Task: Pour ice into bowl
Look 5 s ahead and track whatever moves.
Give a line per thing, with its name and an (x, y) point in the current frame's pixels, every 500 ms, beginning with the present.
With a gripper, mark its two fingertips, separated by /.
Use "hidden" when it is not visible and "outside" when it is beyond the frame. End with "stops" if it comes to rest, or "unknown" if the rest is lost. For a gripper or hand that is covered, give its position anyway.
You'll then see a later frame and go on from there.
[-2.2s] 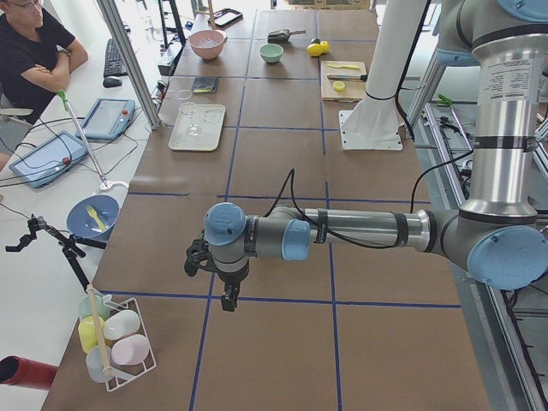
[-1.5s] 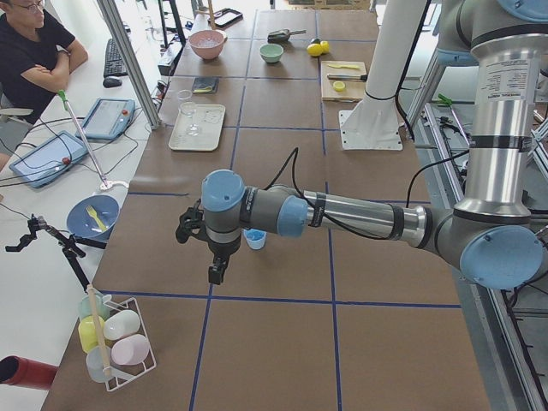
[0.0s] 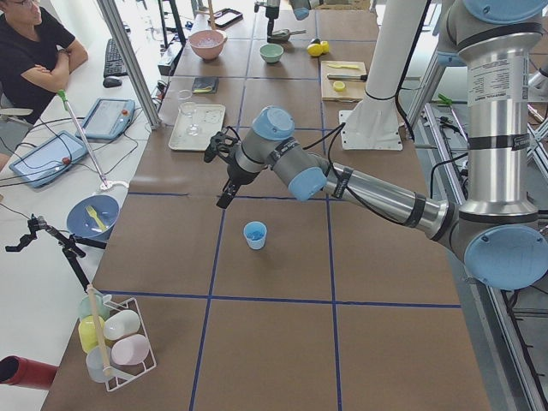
green bowl: (271, 53) (272, 53) (273, 54) (271, 55) (264, 58) (258, 62) (256, 68) (259, 79) (261, 89) (263, 95) (264, 97)
robot's left gripper: (220, 205)/(232, 183) (227, 199)/(237, 177) (227, 199)/(237, 177) (229, 199)/(239, 177) (244, 205)/(252, 184) (263, 217)/(268, 195) (272, 234)/(275, 211) (283, 252)/(283, 229) (273, 249)/(274, 227) (263, 247)/(263, 227) (258, 246)/(258, 226)
robot's right gripper: (269, 43)/(270, 38) (274, 51)/(274, 45) (274, 52)/(274, 50) (274, 51)/(274, 51) (270, 50)/(270, 50) (261, 52)/(262, 52) (259, 68)/(259, 68) (262, 79)/(262, 79) (266, 88)/(266, 87) (269, 92)/(269, 92) (270, 94)/(270, 93)

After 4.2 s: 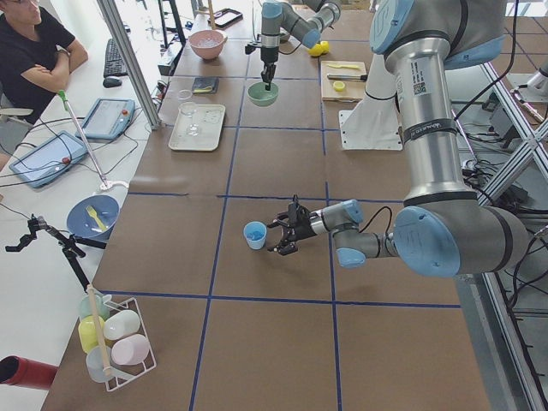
light blue cup: (255, 235) (255, 235) (255, 235) (255, 235) (252, 233) (250, 231) (240, 215) (230, 198) (230, 191) (235, 177) (242, 161)
green bowl: (263, 94) (263, 96) (264, 98) (265, 99) (265, 100) (266, 100) (268, 117) (269, 136) (270, 146) stops
robot's left gripper: (268, 249)/(268, 228) (260, 246)/(260, 226) (257, 246)/(257, 226) (255, 247)/(254, 227) (251, 249)/(251, 229) (247, 245)/(247, 228) (230, 217)/(232, 204) (223, 207)/(227, 195) (222, 199)/(226, 189) (223, 188)/(228, 180) (231, 167)/(236, 160)
robot's right gripper: (268, 90)/(268, 90) (270, 93)/(270, 92) (269, 95)/(270, 94) (270, 95)/(270, 95) (270, 95)/(270, 95) (270, 96)/(271, 95) (271, 107)/(271, 107) (274, 133)/(274, 132) (273, 142)/(274, 138) (268, 130)/(274, 122) (265, 103)/(271, 96)

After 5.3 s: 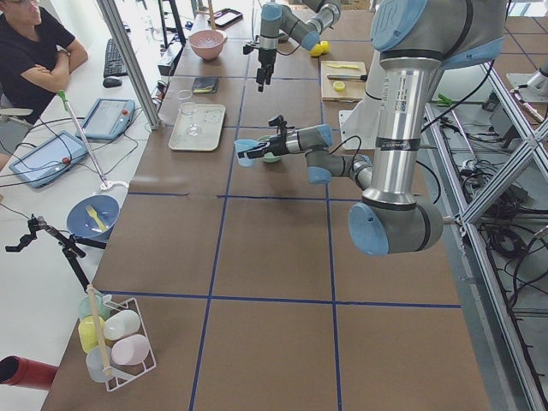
light blue cup: (246, 152) (253, 147) (260, 142) (264, 140) (266, 137) (267, 134) (267, 134) (268, 130) (268, 129) (269, 131) (270, 133)
robot's left gripper: (238, 156)/(244, 151) (247, 142)/(252, 145) (253, 138)/(257, 147) (257, 132)/(261, 145) (259, 128)/(262, 143) (259, 127)/(261, 142) (259, 126)/(261, 142) (260, 119)/(262, 135) (261, 118)/(264, 133) (261, 122)/(265, 135) (262, 128)/(266, 140)
robot's right gripper: (261, 92)/(268, 85) (261, 80)/(266, 73) stops

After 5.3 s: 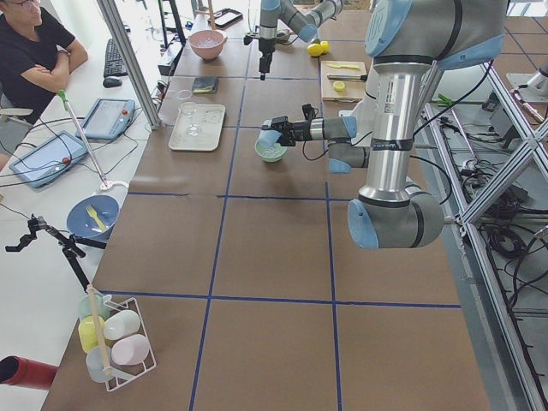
light blue cup: (271, 134) (272, 143) (273, 152) (274, 162) (267, 185) (257, 196) (248, 207) (241, 215) (241, 218) (242, 222) (247, 224)
green bowl: (271, 148) (271, 148) (271, 148) (271, 148) (271, 148) (271, 148) (271, 148) (271, 148) (270, 148) (268, 142) (264, 120)
robot's left gripper: (262, 129)/(267, 140) (264, 135)/(271, 140) (265, 143)/(272, 140) (266, 165)/(272, 159) (261, 190)/(265, 181) (241, 205)/(243, 193) (236, 222)/(238, 210) (236, 225)/(238, 212) (236, 225)/(238, 212) (237, 233)/(237, 219) (238, 235)/(236, 220)
robot's right gripper: (263, 80)/(267, 74) (263, 80)/(267, 74) (263, 80)/(267, 74) (265, 85)/(269, 78) (267, 96)/(271, 89) (269, 114)/(274, 105) (270, 129)/(275, 119) (270, 144)/(273, 134) (271, 144)/(273, 140) (271, 140)/(271, 139) (264, 118)/(264, 118)

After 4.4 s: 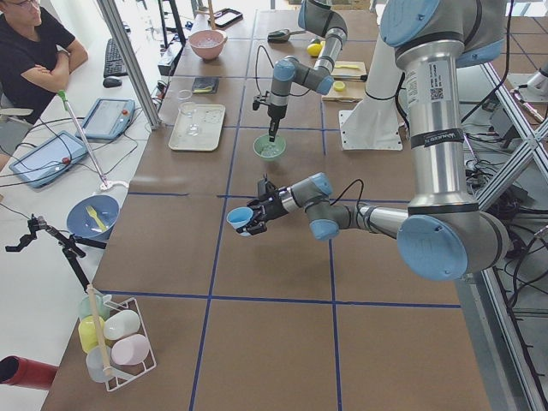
light blue cup: (241, 221) (245, 224) (250, 226) (255, 228) (258, 229) stops
green bowl: (269, 147) (265, 125) (260, 103) (258, 86) (259, 77) (263, 69) (268, 61) (273, 54) (277, 51) stops
robot's left gripper: (237, 231)/(237, 217) (237, 235)/(235, 221) (245, 235)/(244, 220) (251, 239)/(250, 224) (255, 243)/(253, 223) (255, 229)/(255, 209) (239, 213)/(243, 195) (227, 212)/(235, 196) (224, 212)/(233, 197) (224, 212)/(233, 196) (218, 214)/(229, 199)
robot's right gripper: (272, 141)/(272, 141) (265, 125)/(265, 125) (262, 97)/(263, 97) (258, 80)/(258, 80) (259, 71)/(259, 71) (263, 67)/(263, 66) (269, 56)/(269, 55) (272, 50)/(272, 50) (278, 46)/(277, 46) (277, 47)/(277, 46) (274, 38)/(273, 32)

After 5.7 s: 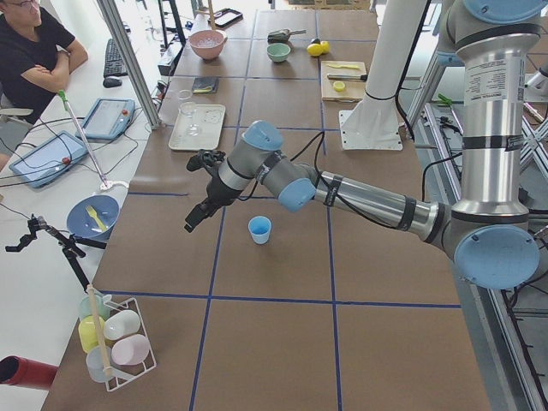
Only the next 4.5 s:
robot's left gripper: (189, 230)/(208, 216) (210, 261)/(228, 240) (247, 289)/(258, 262) (238, 291)/(246, 262) (229, 291)/(235, 260) (230, 292)/(236, 262) (228, 290)/(235, 260) (226, 288)/(233, 258) stops

